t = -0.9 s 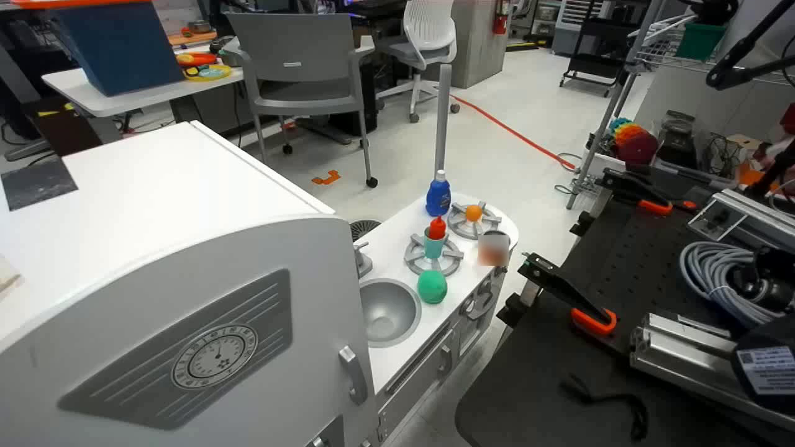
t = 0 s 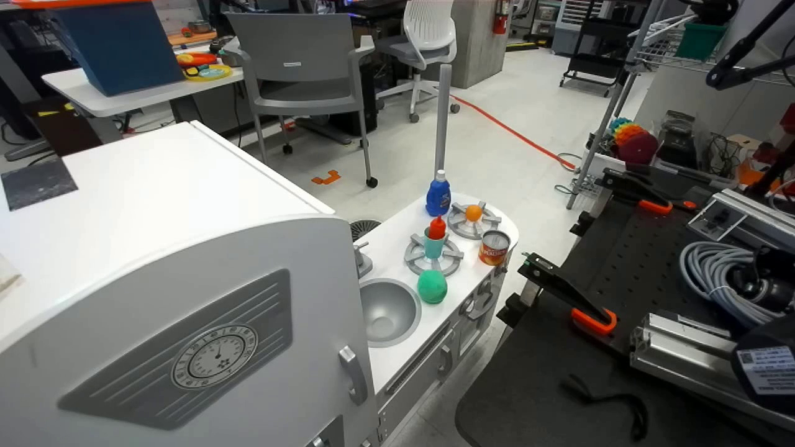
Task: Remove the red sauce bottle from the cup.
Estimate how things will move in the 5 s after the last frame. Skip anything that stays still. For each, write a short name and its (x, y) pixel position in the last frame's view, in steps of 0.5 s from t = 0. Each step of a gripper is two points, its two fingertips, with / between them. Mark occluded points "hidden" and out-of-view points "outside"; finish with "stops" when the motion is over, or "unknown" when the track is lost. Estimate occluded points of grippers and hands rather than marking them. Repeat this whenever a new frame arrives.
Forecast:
gripper: outside outside outside (561, 65)/(540, 85) (520, 124)/(499, 145) (498, 154)/(478, 178) (481, 188)/(463, 213) (475, 193)/(455, 217) (464, 199)/(445, 222) (450, 211)/(435, 230) (444, 222)/(437, 232)

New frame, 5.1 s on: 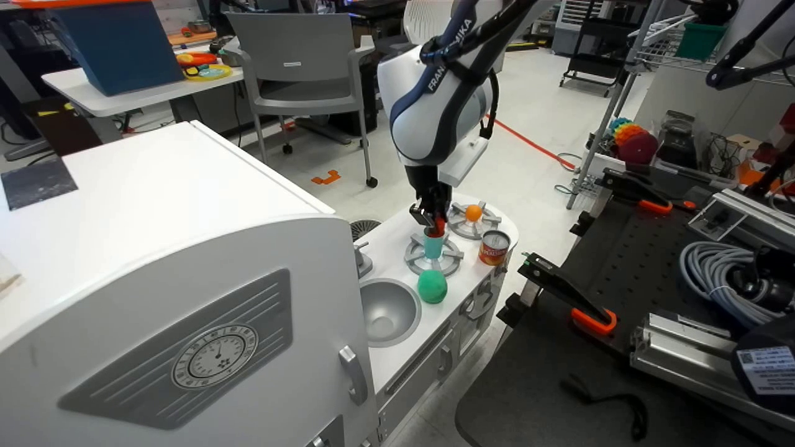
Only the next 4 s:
red sauce bottle: (435, 237) (435, 226) (436, 212) (433, 192) (436, 173) (437, 197) (434, 209) stops
gripper: (443, 222)/(436, 232) (442, 218)/(435, 228) (443, 198)/(436, 208) (441, 175)/(433, 185) (447, 158)/(438, 166) (446, 182)/(438, 190) (441, 195)/(434, 204) (440, 200)/(433, 210) (445, 190)/(430, 212)

